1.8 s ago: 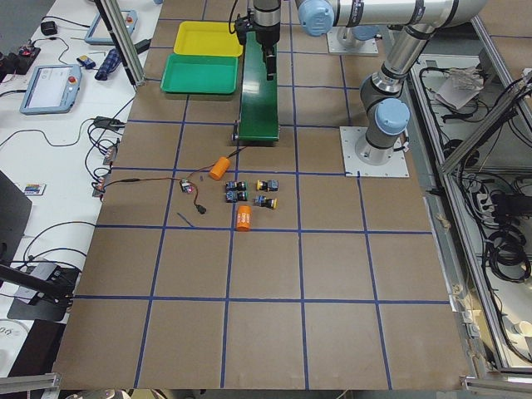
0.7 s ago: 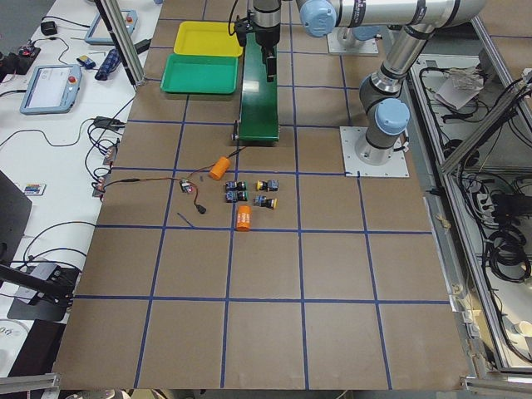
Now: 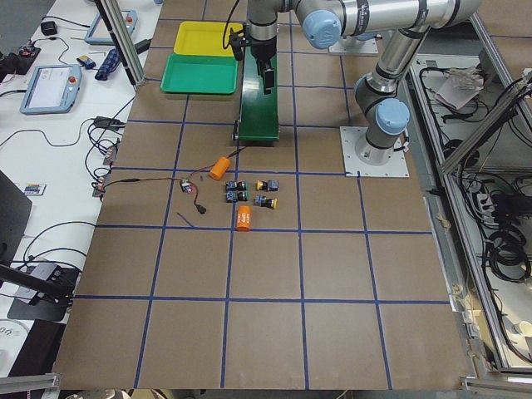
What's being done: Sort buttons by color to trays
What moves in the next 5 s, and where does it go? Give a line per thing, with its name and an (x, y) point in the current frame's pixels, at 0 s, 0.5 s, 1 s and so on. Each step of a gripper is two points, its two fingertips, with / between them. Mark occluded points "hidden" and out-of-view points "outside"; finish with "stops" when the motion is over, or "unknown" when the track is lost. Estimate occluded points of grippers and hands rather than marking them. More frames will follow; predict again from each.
robot's left gripper: (266, 99)/(260, 81) (253, 144)/(247, 124) (232, 194)/(230, 172) (229, 218)/(228, 196) (232, 222)/(231, 200) (234, 224)/(233, 203) (235, 225)/(234, 204) (238, 228)/(237, 207) stops

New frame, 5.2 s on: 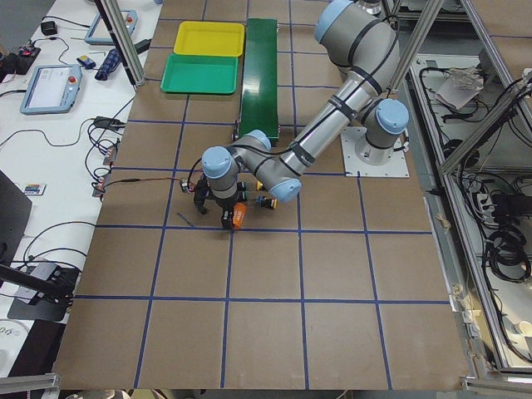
orange cylinder with white text: (238, 216) (229, 171) (223, 129) (243, 123) (250, 123) (256, 123) (256, 119) (257, 116) (258, 112) (258, 109) (258, 107)
robot's left gripper: (232, 226)/(235, 205) (215, 188)/(217, 168) (218, 139)/(218, 122) (241, 132)/(239, 116) (252, 132)/(249, 116) (252, 128)/(250, 111) (235, 131)/(233, 114) (219, 158)/(220, 139) (213, 172)/(218, 153) stops
robot's right gripper: outside outside outside outside outside outside (245, 6)/outside stops

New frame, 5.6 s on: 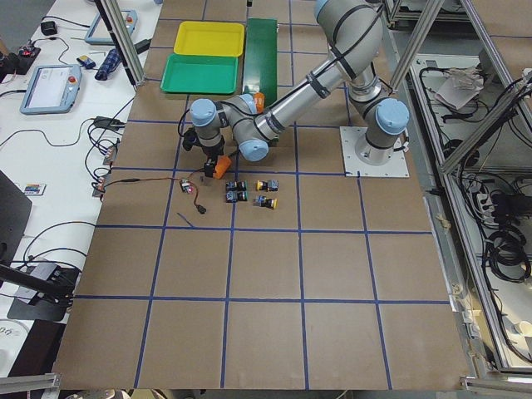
orange cylinder with white text: (258, 103) (258, 100) (258, 97) (258, 94) (258, 92) (258, 89) (258, 86) (258, 83) (259, 81) (259, 78) hidden
plain orange cylinder: (221, 167) (221, 167) (222, 167) (221, 165) (219, 163) (219, 163) (219, 163) (219, 163) (218, 163) (216, 161) (220, 146)
robot's left gripper: (215, 174)/(222, 155) (214, 173)/(221, 155) (216, 174)/(223, 156) (215, 172)/(222, 154) (215, 171)/(223, 154) (214, 172)/(224, 154) (213, 170)/(224, 153) (213, 171)/(224, 154) (213, 171)/(224, 155) (210, 168)/(221, 151) (213, 156)/(223, 138)

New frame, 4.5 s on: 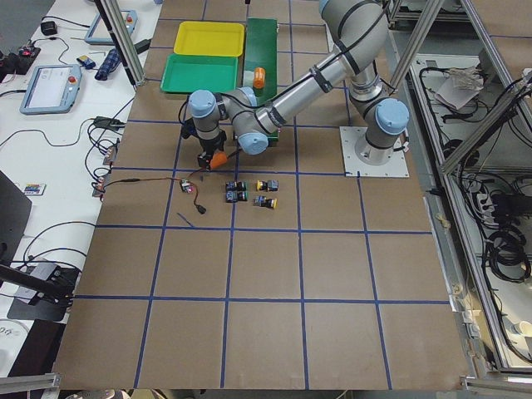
orange cylinder with white text: (259, 78) hidden hidden hidden hidden hidden hidden hidden hidden hidden (259, 54)
plain orange cylinder: (216, 160) (221, 145) (234, 135) (249, 124) (255, 120) (257, 118) (258, 117) (258, 114) (258, 112) (258, 110) hidden
robot's left gripper: (210, 167)/(221, 151) (214, 155)/(223, 137) (234, 137)/(238, 118) (258, 128)/(253, 111) (259, 125)/(253, 109) (263, 123)/(256, 106) (263, 122)/(256, 106) (262, 121)/(255, 105) (257, 121)/(251, 103) (238, 147)/(236, 128) (224, 176)/(226, 158)

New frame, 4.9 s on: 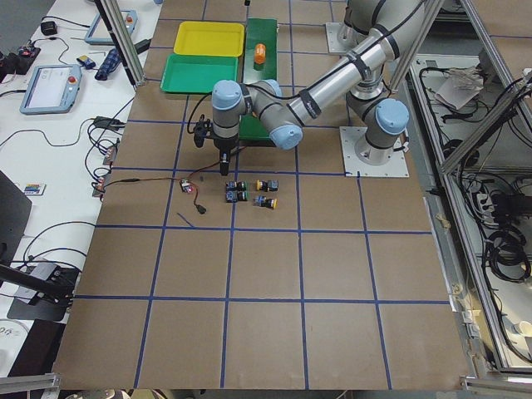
orange cylinder with white text: (259, 54) (260, 52) (260, 49) (260, 47) (260, 45) (260, 43) (260, 40) (260, 37) (260, 35) (260, 33) (260, 31)
plain orange cylinder: hidden (258, 102) (258, 101) (258, 98) (259, 95) (259, 92) (259, 89) (259, 86) (259, 83) hidden hidden
green push button: (236, 186) (236, 186) (236, 186) (236, 186) (236, 186) (236, 186) (236, 186) (235, 182) (232, 170) (238, 145) (247, 125)
robot's left gripper: (226, 174)/(227, 155) (223, 187)/(226, 172) (226, 191)/(228, 176) (228, 192)/(230, 179) (228, 191)/(230, 177) (229, 189)/(231, 176) (230, 191)/(232, 178) (231, 190)/(232, 182) (227, 178)/(229, 170) (229, 144)/(229, 136) (245, 129)/(245, 121)

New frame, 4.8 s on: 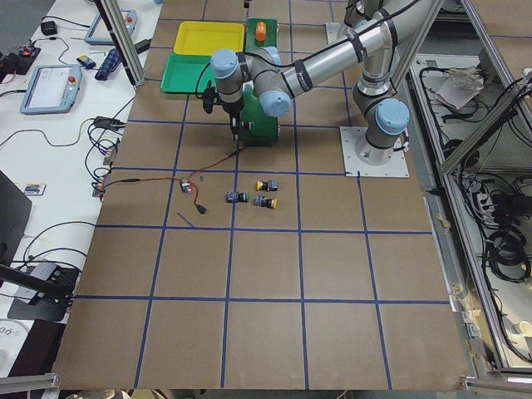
orange cylinder with white text: (260, 32) (261, 29) (261, 28) (261, 26) (261, 23) (261, 21) (261, 19) (261, 17) (263, 15) stops
plain orange cylinder: hidden (259, 77) (259, 75) (259, 72) (260, 69) (260, 66) (260, 63) (260, 61) (260, 59) (260, 56) (260, 54)
green push button: (244, 126) (253, 123) (255, 119) (258, 116) hidden hidden hidden (258, 103) (258, 101) (258, 99) (258, 96)
green push button: (238, 197) (238, 197) (238, 197) (238, 197) (238, 197) (238, 197) (237, 197) (237, 196) (240, 174) (244, 149) (250, 132)
robot's left gripper: (238, 130)/(239, 123) (249, 126)/(249, 119) (252, 127)/(251, 112) (238, 132)/(238, 113) (231, 175)/(232, 155) (227, 196)/(230, 176) (229, 207)/(232, 187) (231, 202)/(233, 193) (229, 192)/(231, 183) (231, 158)/(232, 149) (245, 137)/(246, 129)

